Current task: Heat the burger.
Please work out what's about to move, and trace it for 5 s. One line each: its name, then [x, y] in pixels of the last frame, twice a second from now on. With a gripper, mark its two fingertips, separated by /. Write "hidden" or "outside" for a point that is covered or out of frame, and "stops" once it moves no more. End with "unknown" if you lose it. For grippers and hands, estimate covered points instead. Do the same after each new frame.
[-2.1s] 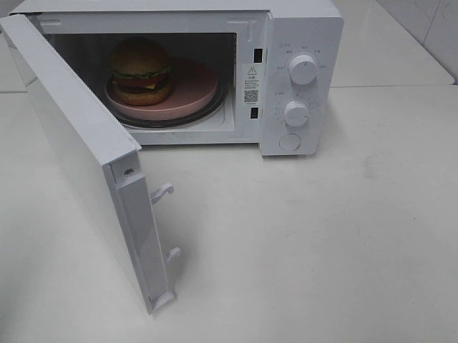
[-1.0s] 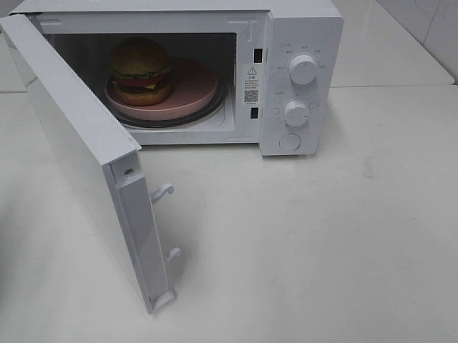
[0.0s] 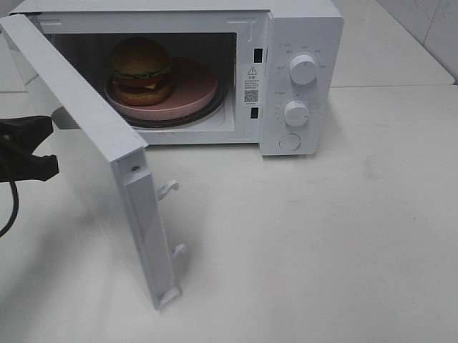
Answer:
white microwave door: [94, 146] [122, 118] [144, 95] [144, 91] [143, 87] stops
left gripper: [47, 121]/[52, 126] [91, 103]/[96, 107] [132, 89]/[137, 91] [160, 89]/[166, 91] [189, 89]/[195, 91] [204, 122]/[207, 127] [216, 164]/[214, 172] [200, 206]/[195, 216] [105, 210]/[97, 220] [13, 177]/[5, 189] outside

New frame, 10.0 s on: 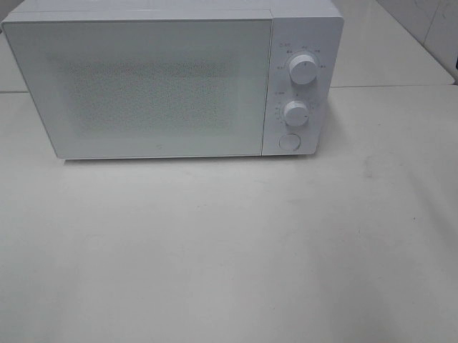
right gripper: outside [429, 62]/[457, 64] [401, 82]/[457, 85] [345, 131]/[406, 133] [316, 146]/[375, 146] [296, 150]/[353, 149] [297, 144]/[354, 152] [288, 139]/[343, 143] [281, 120]/[329, 124] [276, 108]/[318, 112] [275, 108]/[314, 112]

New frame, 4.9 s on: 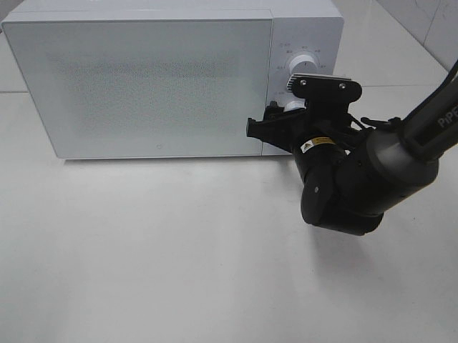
right gripper: [273, 108]/[316, 111] [280, 110]/[310, 112] [283, 108]/[308, 115] [287, 104]/[305, 120] [294, 102]/[298, 125] [297, 102]/[293, 127] [299, 102]/[290, 128] [301, 103]/[289, 128] [301, 102]/[289, 129] [306, 96]/[295, 137] [301, 102]/[306, 147]

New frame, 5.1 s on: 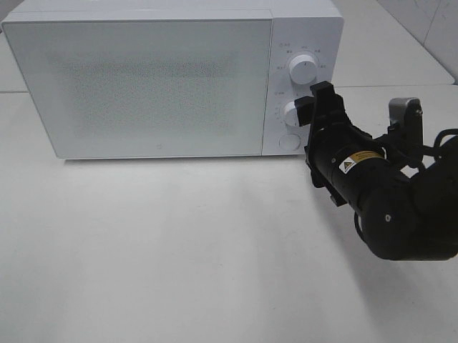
right gripper: [300, 104]/[308, 149] [290, 155]/[306, 148] [311, 199]/[330, 166] [346, 239]/[368, 195] outside outside outside outside outside outside [413, 56]/[457, 54]

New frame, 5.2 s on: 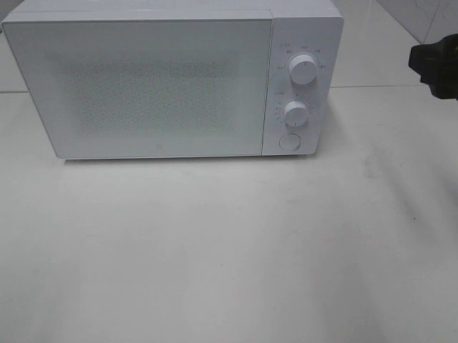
right gripper: [413, 56]/[457, 54] [384, 80]/[441, 77] [351, 106]/[414, 104] [335, 124]/[386, 114] [319, 142]/[359, 124] [303, 160]/[332, 134] [317, 160]/[315, 148] [312, 164]/[311, 156] [300, 158]/[299, 151] [293, 149]/[293, 142] [288, 143]/[289, 136]

